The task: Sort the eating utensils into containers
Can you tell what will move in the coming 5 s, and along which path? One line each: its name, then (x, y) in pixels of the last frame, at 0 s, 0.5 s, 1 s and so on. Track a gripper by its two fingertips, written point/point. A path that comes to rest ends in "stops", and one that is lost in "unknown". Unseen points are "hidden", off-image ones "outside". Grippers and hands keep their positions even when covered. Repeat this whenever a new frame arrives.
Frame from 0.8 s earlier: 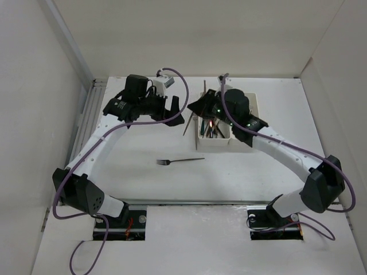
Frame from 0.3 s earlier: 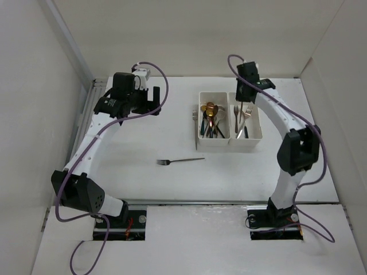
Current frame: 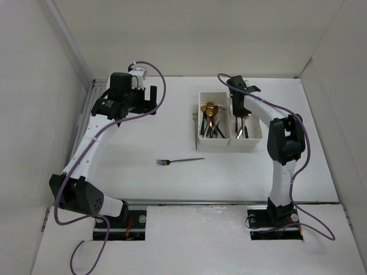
black fork: (179, 161) (179, 161) (180, 161) (181, 162) (179, 127) (229, 114) (248, 115) (247, 119) stops
robot's left gripper: (136, 104)/(157, 107) (135, 104)/(157, 107) (130, 103)/(152, 106) (124, 103)/(146, 104) (123, 103)/(145, 104) (122, 103)/(145, 104) (135, 108)/(156, 111) (168, 122)/(185, 124) (179, 126)/(196, 126) stops
robot's right gripper: (242, 116)/(243, 116) (224, 104)/(243, 100) (179, 167)/(188, 152) (179, 161)/(180, 159) (170, 147)/(170, 147) (252, 84)/(252, 84) (244, 113)/(253, 112) (246, 101)/(260, 102) (252, 105)/(266, 107) (256, 104)/(271, 107) (259, 104)/(275, 108)

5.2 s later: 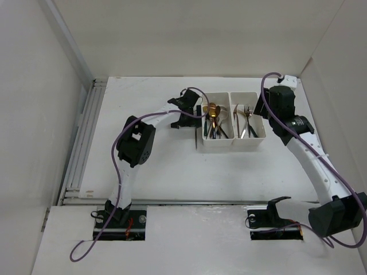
silver fork: (196, 129) (184, 129) (173, 123) (179, 100) (181, 102) (197, 103) (245, 115) (238, 120) stops
robot's left gripper: (179, 128)/(197, 127) (184, 127)/(185, 127) (174, 121)/(175, 121) (180, 96)/(181, 96) (180, 99)/(181, 99) (170, 103)/(189, 99) (160, 100)/(179, 95) (159, 101)/(178, 96) (122, 94)/(141, 84) (116, 96)/(134, 86) (116, 97)/(134, 87)
robot's right gripper: (260, 105)/(275, 109) (266, 104)/(282, 108) (241, 107)/(261, 107) (177, 115)/(191, 112) (173, 111)/(178, 111) (190, 105)/(191, 105) (244, 112)/(245, 112) (242, 112)/(259, 113) (318, 93)/(341, 108) (341, 115)/outside (332, 107)/(355, 124)

